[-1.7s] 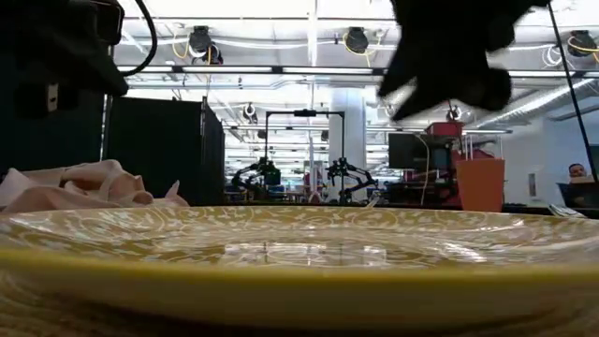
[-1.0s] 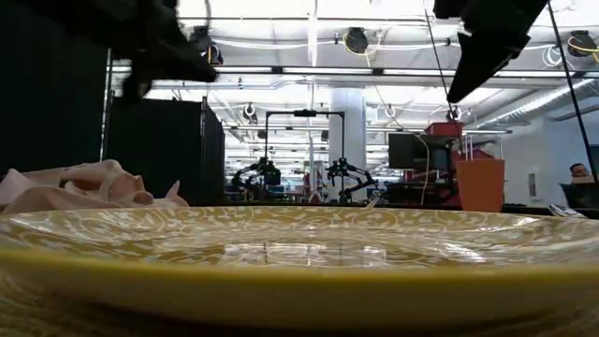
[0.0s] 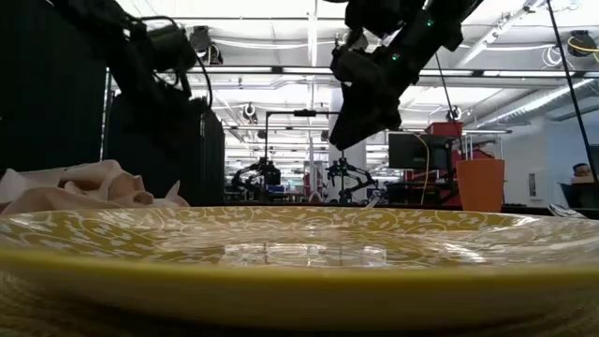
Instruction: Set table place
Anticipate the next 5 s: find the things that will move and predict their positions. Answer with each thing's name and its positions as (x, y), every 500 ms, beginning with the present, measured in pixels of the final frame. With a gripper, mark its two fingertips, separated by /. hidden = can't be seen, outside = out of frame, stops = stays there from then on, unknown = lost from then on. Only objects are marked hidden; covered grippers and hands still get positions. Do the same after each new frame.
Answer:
pink cloth napkin: (86, 190) (86, 190) (86, 190) (99, 188) (121, 184) (143, 179) (170, 175) (199, 171) (229, 167) (238, 162) (246, 158)
left gripper: (182, 155)/(170, 154) (183, 163)/(172, 161) (182, 171)/(171, 169) (194, 156)/(185, 155) (217, 125)/(210, 125) (239, 94)/(235, 95) (253, 73)/(251, 75) (262, 60)/(260, 62) (271, 46)/(269, 49) (270, 42)/(267, 44) (268, 37)/(265, 40)
right gripper: (329, 141)/(340, 151) (327, 144)/(337, 153) (328, 147)/(339, 156) (328, 147)/(339, 155) (325, 144)/(335, 152) (322, 142)/(332, 149) (305, 137)/(316, 146) (278, 132)/(292, 143) (251, 127)/(269, 139) (260, 124)/(272, 132) (270, 121)/(275, 125)

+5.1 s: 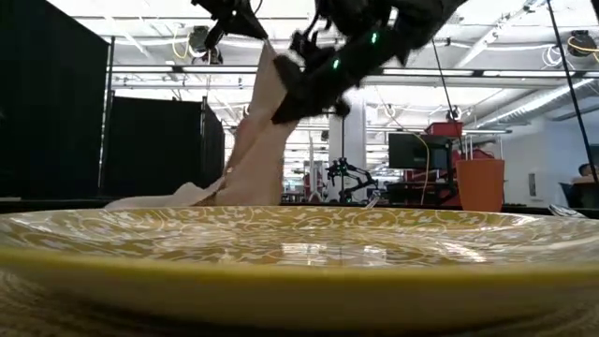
pink cloth napkin: (248, 157) (311, 124) (295, 114) (288, 98) (187, 114) (179, 112) (314, 133) (337, 198) stops
left gripper: (268, 36)/(265, 39) (256, 15)/(253, 19) (248, 14)/(245, 18) outside outside outside (276, 18)/(273, 22) (293, 28)/(290, 40) (207, 93)/(200, 97) (192, 138)/(183, 138) (200, 148)/(191, 149)
right gripper: (271, 120)/(275, 124) (330, 55)/(333, 59) (347, 16)/(350, 19) outside outside (339, 2)/(343, 4) (356, 50)/(359, 51) (354, 54)/(366, 60) (342, 73)/(349, 81) (289, 140)/(298, 148) (290, 194)/(303, 197)

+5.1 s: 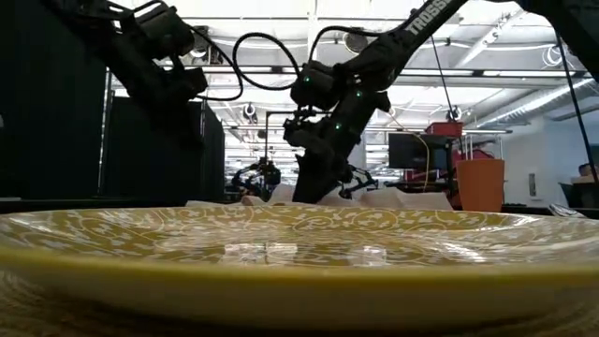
pink cloth napkin: (337, 199) (337, 200) (337, 196) (334, 181) (329, 176) (330, 177) (331, 178) (331, 178) (331, 178) (332, 180) (332, 183)
left gripper: (203, 149)/(194, 150) (203, 152)/(194, 152) (204, 154)/(195, 153) (218, 146)/(210, 150) (232, 151)/(225, 160) (238, 165)/(229, 177) (249, 172)/(238, 183) (253, 191)/(244, 195) (250, 202)/(245, 204) stops
right gripper: (293, 204)/(307, 206) (301, 206)/(310, 207) (308, 191)/(314, 193) (316, 138)/(320, 140) (323, 129)/(327, 131) (327, 132)/(332, 134) (328, 133)/(333, 135) (328, 133)/(333, 135) (328, 133)/(333, 135) (323, 137)/(328, 140) (314, 145)/(320, 148)

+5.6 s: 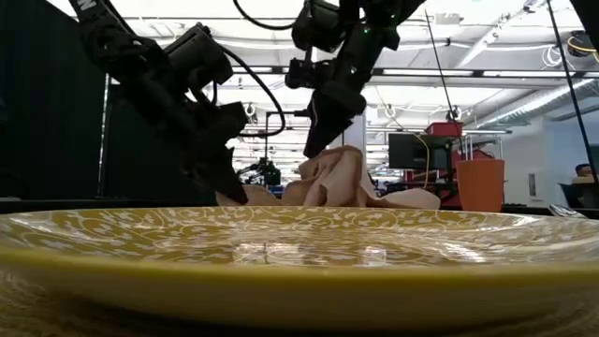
pink cloth napkin: (332, 186) (332, 186) (332, 186) (332, 186) (324, 179) (315, 145) (308, 115) (303, 93) (282, 87) (251, 111) (263, 147)
left gripper: (247, 201)/(243, 204) (247, 201)/(243, 204) (247, 202)/(243, 205) (245, 203)/(241, 205) (248, 184)/(243, 187) (221, 84)/(217, 87) outside outside outside outside (181, 47)/(177, 50)
right gripper: (303, 154)/(311, 158) (302, 160)/(308, 167) (303, 169)/(310, 174) (301, 173)/(306, 175) (302, 137)/(307, 138) (320, 59)/(324, 61) outside outside outside outside (346, 72)/(350, 74)

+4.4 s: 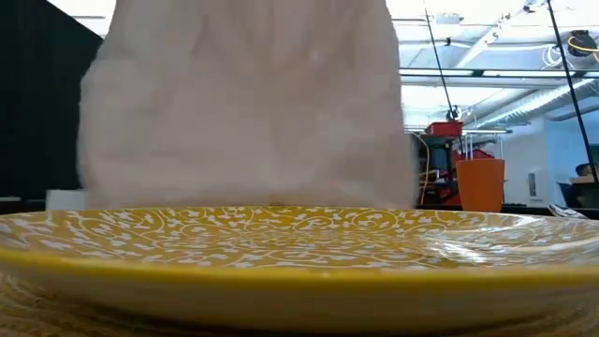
pink cloth napkin: (248, 103) (262, 145) (267, 153) (248, 159) (232, 159) (234, 156) (225, 157) (237, 130) (250, 104) (284, 101) (265, 125)
left gripper: outside (179, 40)/(175, 44) (189, 72)/(185, 76) (184, 75)/(181, 79) (174, 78)/(170, 81) (168, 79)/(165, 82) (165, 79)/(161, 82) outside outside outside outside
right gripper: outside (347, 67)/(351, 70) (343, 88)/(347, 91) (326, 100)/(329, 103) (316, 103)/(320, 106) (319, 95)/(322, 98) (316, 101)/(320, 104) outside outside outside (335, 66)/(339, 68)

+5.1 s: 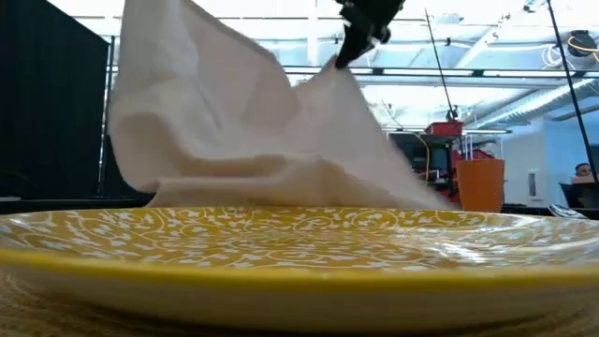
pink cloth napkin: (257, 129) (262, 145) (271, 154) (281, 164) (287, 173) (279, 180) (270, 185) (262, 185) (262, 182) (262, 180) (264, 200)
left gripper: outside (192, 40)/(188, 44) (195, 66)/(190, 70) (197, 92)/(193, 96) (194, 116)/(189, 120) (168, 129)/(163, 133) (154, 139)/(149, 142) (146, 132)/(141, 135) (149, 131)/(143, 134) stops
right gripper: (335, 66)/(339, 68) (338, 75)/(343, 78) (353, 84)/(358, 87) (367, 94)/(373, 96) (383, 108)/(389, 110) (404, 140)/(410, 142) (422, 157)/(429, 158) (447, 155)/(454, 156) (447, 165)/(454, 166) (447, 175)/(455, 176) (458, 175)/(466, 174)

